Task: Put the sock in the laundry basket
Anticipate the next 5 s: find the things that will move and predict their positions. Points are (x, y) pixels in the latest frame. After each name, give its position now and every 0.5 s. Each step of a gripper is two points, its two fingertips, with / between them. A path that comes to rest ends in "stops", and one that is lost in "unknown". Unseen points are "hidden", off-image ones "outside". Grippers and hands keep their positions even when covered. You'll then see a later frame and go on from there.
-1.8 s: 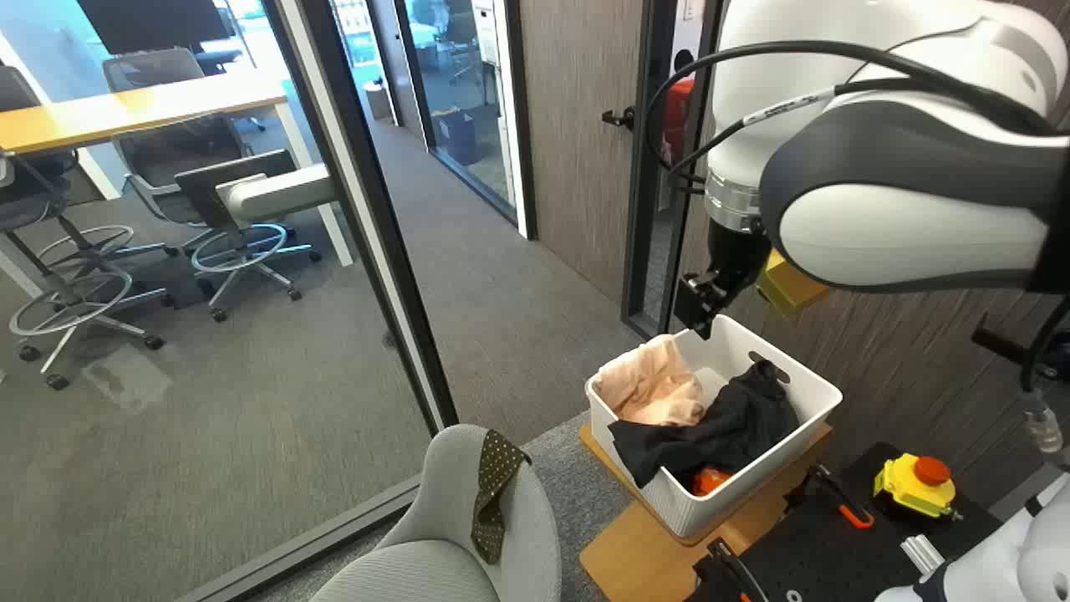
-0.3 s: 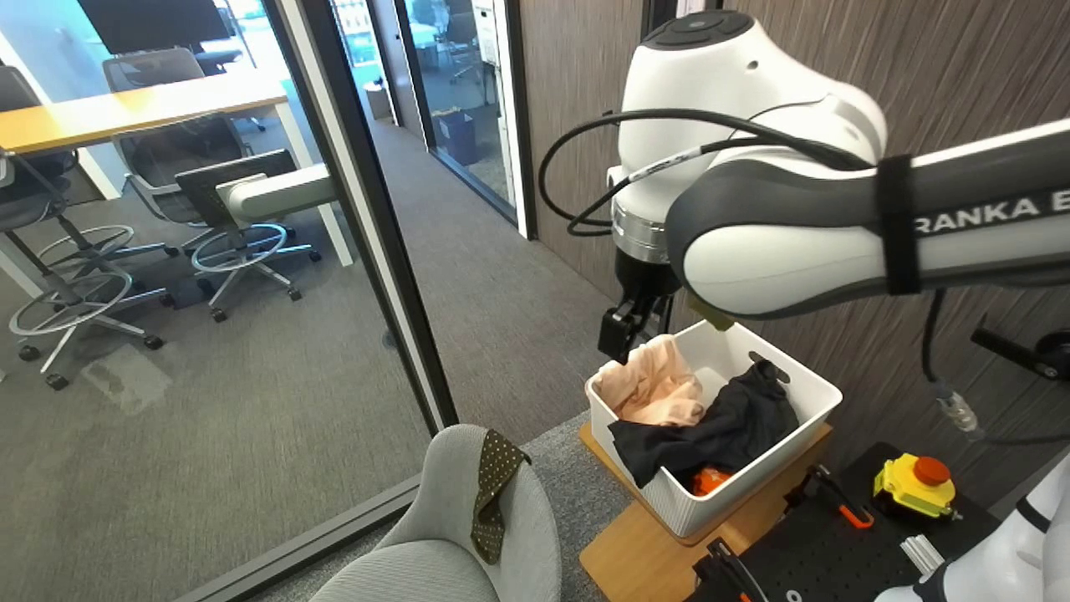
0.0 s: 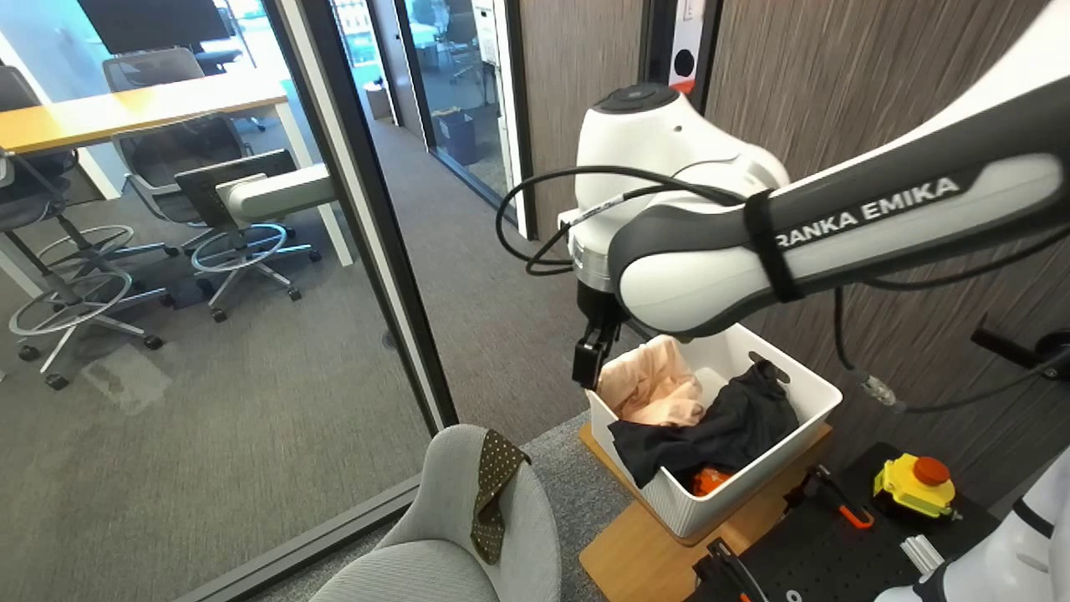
gripper: (612, 340)/(591, 385) (576, 385)/(577, 431) (535, 422)/(555, 466) (505, 453)/(540, 488) (483, 475)/(519, 507) stops

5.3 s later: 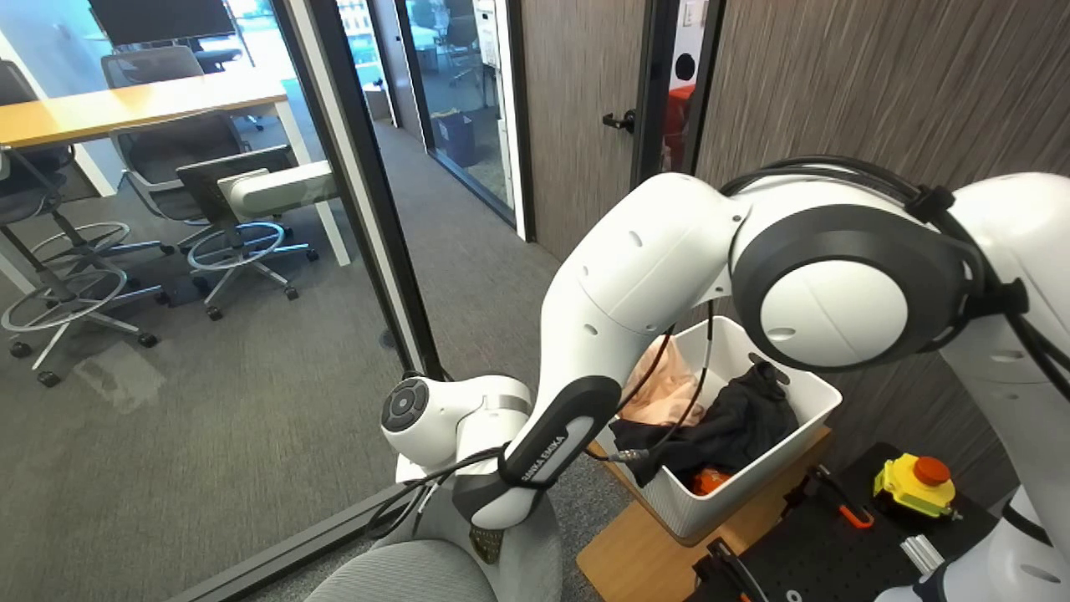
olive polka-dot sock: (495, 488) (495, 488) (495, 488) (495, 488) (495, 492) (501, 494) (533, 463) (601, 397) (645, 401) (689, 404) (716, 417)
gripper: (479, 479)/(511, 510) (479, 480)/(510, 510) (490, 490)/(503, 503) (495, 495)/(498, 498) (501, 492)/(505, 495) (514, 483)/(517, 485) (556, 436)/(558, 438) (614, 356)/(615, 357) (693, 321)/(694, 322) (727, 355)/(728, 357) (720, 391)/(720, 394)

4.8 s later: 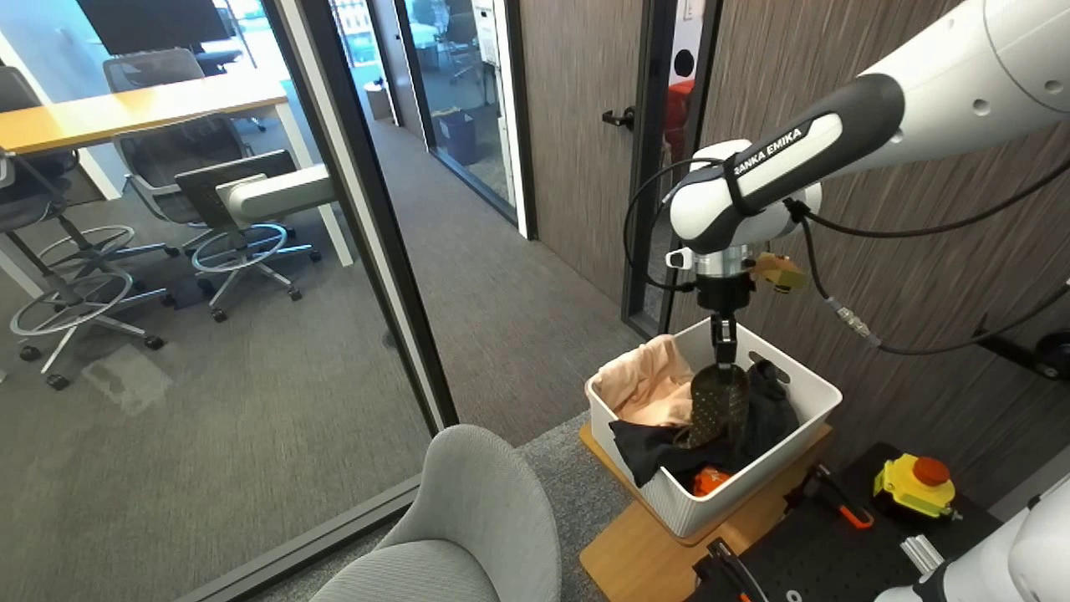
olive polka-dot sock: (716, 406) (716, 433) (716, 441) stops
gripper: (726, 378)/(726, 380) (713, 409)/(713, 411) (705, 427)/(706, 429) (701, 424)/(701, 431) (703, 409)/(702, 424) (726, 379)/(713, 401) (751, 365)/(724, 397) (801, 346)/(776, 388) (871, 344)/(850, 391) (889, 341)/(868, 387) (895, 340)/(871, 384)

